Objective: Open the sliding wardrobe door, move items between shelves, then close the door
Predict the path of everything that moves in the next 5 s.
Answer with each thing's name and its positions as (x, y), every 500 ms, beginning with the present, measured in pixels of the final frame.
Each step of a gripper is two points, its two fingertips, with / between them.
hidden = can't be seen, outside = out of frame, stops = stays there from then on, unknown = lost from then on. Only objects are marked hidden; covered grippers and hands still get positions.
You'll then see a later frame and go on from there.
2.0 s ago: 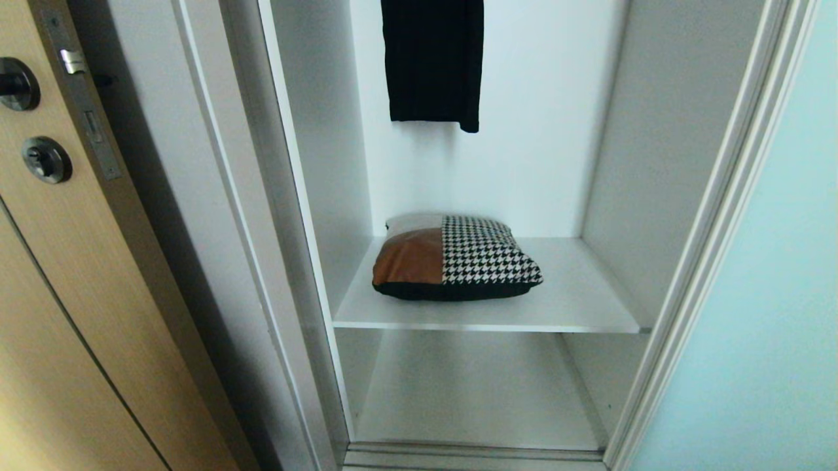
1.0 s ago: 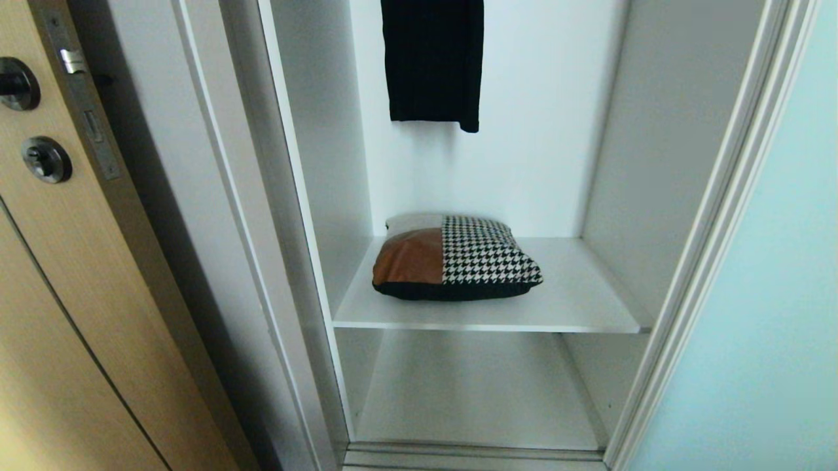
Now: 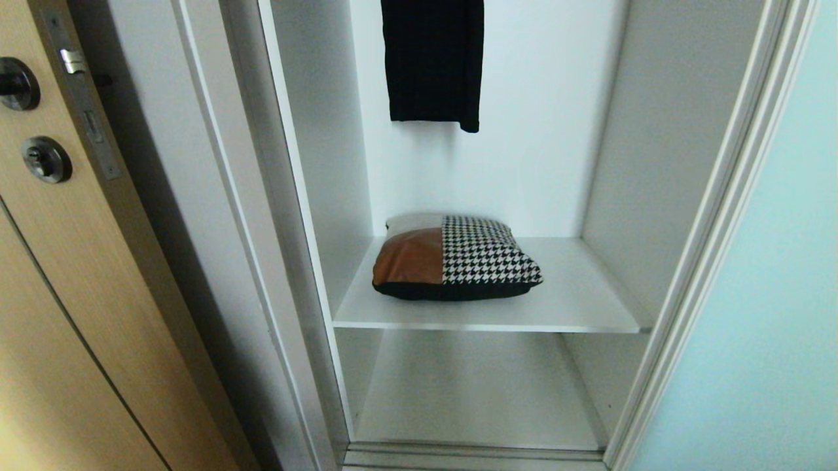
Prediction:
robot's left gripper: outside outside outside (51, 408)/(53, 408) (239, 287)/(240, 287) (333, 285)/(334, 285) (361, 285)/(361, 284) (375, 276)/(375, 276) (367, 279)/(391, 271) (367, 284)/(401, 273) (367, 277)/(404, 268)

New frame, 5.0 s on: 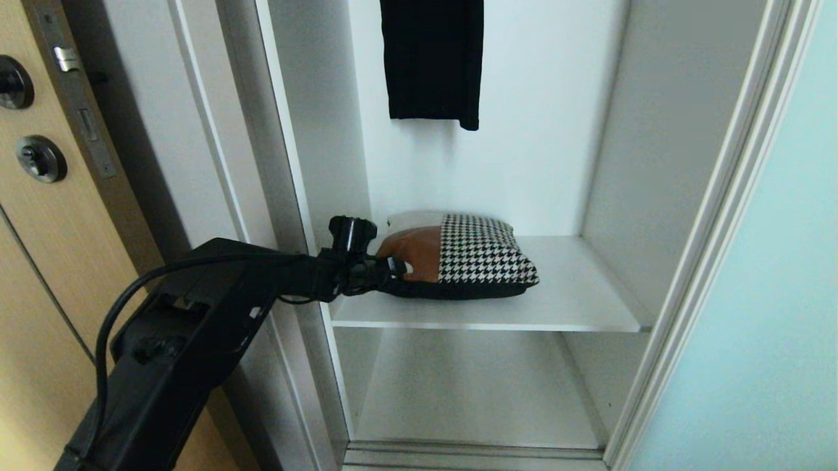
brown and houndstooth cushion: (452, 258) (451, 258) (451, 258) (450, 258) (450, 258) (450, 258) (452, 258) (455, 258) (460, 264) (456, 274) (451, 280)
robot's left gripper: (367, 277)/(404, 268) (355, 288)/(394, 281) (348, 282)/(388, 272) (353, 280)/(392, 270) (359, 278)/(397, 269) (362, 280)/(399, 273) (367, 278)/(394, 272) (380, 278)/(382, 277) (399, 300)/(401, 300) (393, 321)/(395, 321) (367, 319)/(369, 318)

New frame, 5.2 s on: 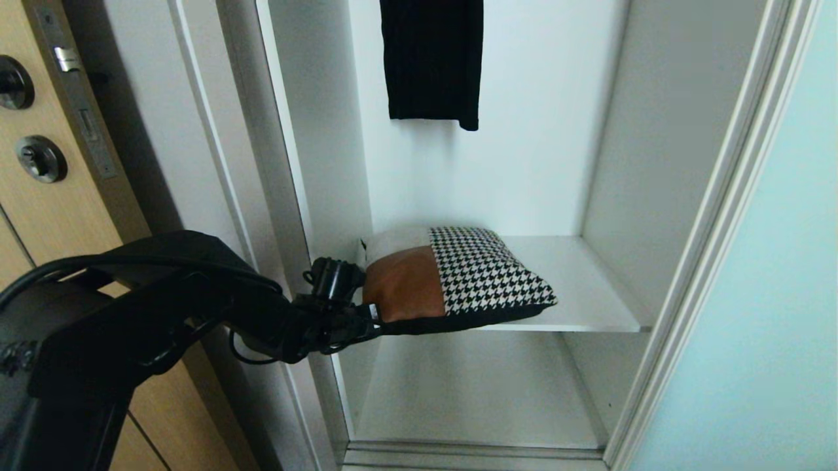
robot's left gripper: (361, 322)/(363, 321) (358, 325)/(360, 324) (357, 329)/(359, 329) (357, 328)/(359, 327) (359, 328)/(361, 328) (365, 325)/(367, 325) (379, 325)/(381, 325) stops
robot's right gripper: outside outside outside outside outside (746, 327)/(748, 328) (622, 302)/(623, 303) (574, 301)/(574, 301) (558, 299)/(580, 315) (549, 282)/(574, 303) (531, 282)/(557, 303)

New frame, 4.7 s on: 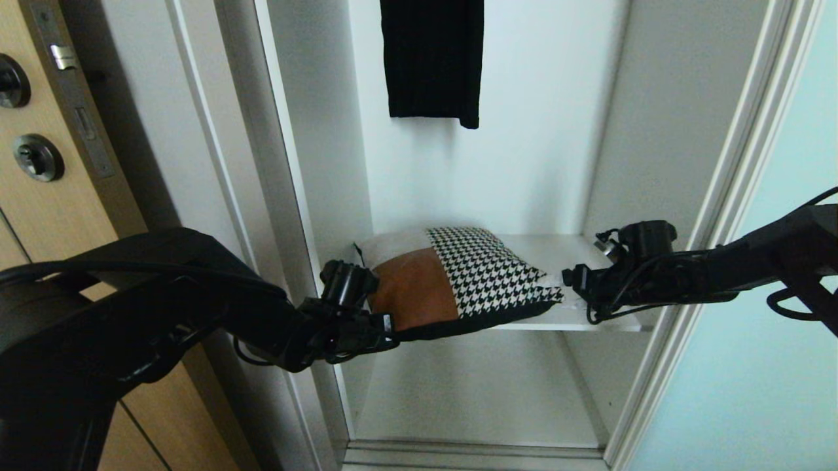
brown and houndstooth cushion: (450, 284) (452, 284) (453, 284) (453, 284) (453, 284) (452, 284) (457, 288) (474, 294) (485, 303) (499, 314) (503, 343)
robot's left gripper: (374, 330)/(376, 330) (374, 327)/(376, 326) (372, 325)/(374, 325) (372, 322)/(374, 322) (373, 319)/(375, 319) (374, 317)/(376, 317) (375, 320)/(377, 319) (383, 311)/(385, 311) (378, 304)/(381, 303) (371, 289)/(373, 288) (369, 309)/(371, 309)
robot's right gripper: (539, 283)/(565, 304) (529, 284)/(556, 304) (547, 283)/(574, 305) (536, 276)/(562, 297) (533, 283)/(554, 299) (541, 292)/(543, 293) (547, 294)/(549, 295) (566, 298)/(568, 300) (588, 301)/(590, 303) (605, 313)/(608, 315) (634, 329)/(636, 331)

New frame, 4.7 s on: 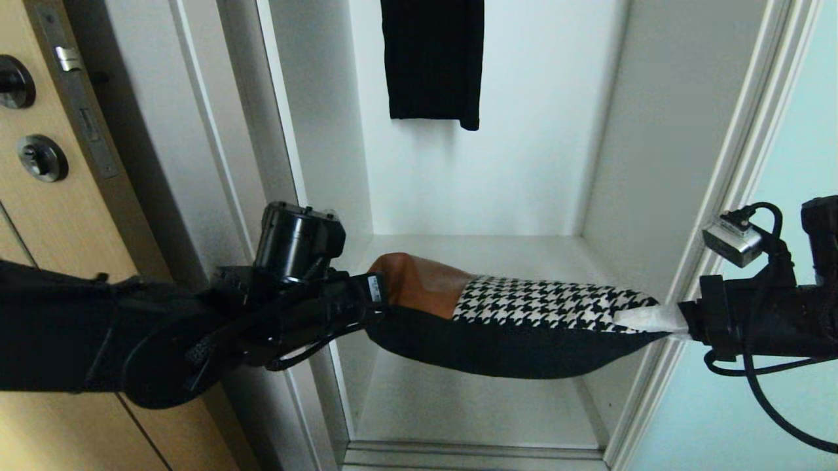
brown and houndstooth cushion: (505, 321) (502, 364) (498, 406) (501, 384) (498, 407) (498, 396) (502, 407) (505, 404) (504, 399) (499, 397) (495, 396)
robot's left gripper: (370, 292)/(373, 291) (370, 317)/(373, 317) (381, 324)/(384, 324) (387, 334)/(390, 334) (389, 338)/(392, 338) (387, 333)/(390, 333) (389, 333)/(392, 333) (391, 338)/(393, 338) (387, 341)/(390, 341) (377, 328)/(380, 328) (376, 332)/(379, 332)
robot's right gripper: (621, 319)/(623, 321) (631, 341)/(633, 343) (634, 343)/(636, 345) (629, 344)/(630, 346) (619, 339)/(621, 341) (617, 346)/(619, 348) (621, 341)/(622, 343) (621, 342)/(622, 343) (620, 345)/(622, 347) (619, 350)/(621, 352) (612, 349)/(613, 350)

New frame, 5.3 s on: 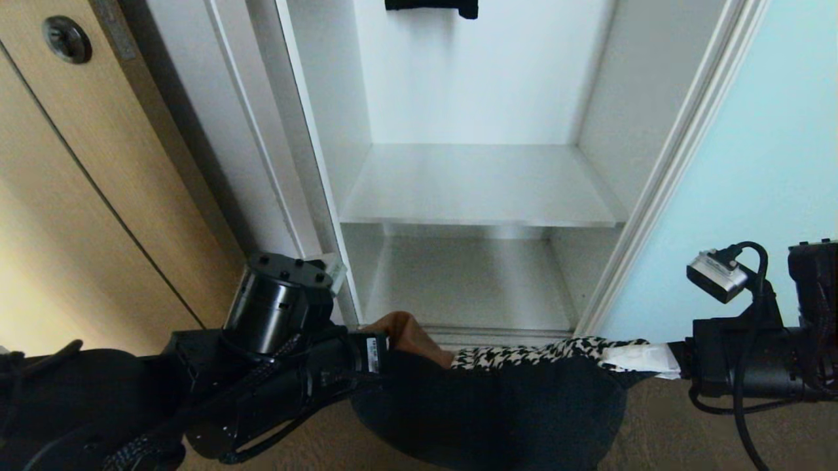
brown and houndstooth cushion: (492, 395) (493, 390) (495, 388) (494, 385) (494, 382) (494, 376) (487, 354) (480, 330) (475, 280) (474, 214) (477, 184)
robot's left gripper: (376, 341)/(378, 341) (382, 347)/(385, 347) (383, 351)/(386, 351) (385, 353)/(388, 353) (386, 355)/(389, 355) (391, 358)/(394, 358) (397, 363)/(399, 363) (387, 326)/(389, 326) (387, 243)/(390, 243) (384, 176)/(387, 175) (385, 173)/(387, 172)
robot's right gripper: (609, 355)/(610, 356) (610, 357)/(612, 358) (608, 362)/(610, 363) (608, 363)/(610, 364) (607, 364)/(609, 365) (603, 366)/(605, 367) (597, 366)/(599, 367) (582, 341)/(583, 343) (558, 240)/(559, 241) (555, 175)/(556, 176) (554, 177)/(556, 179)

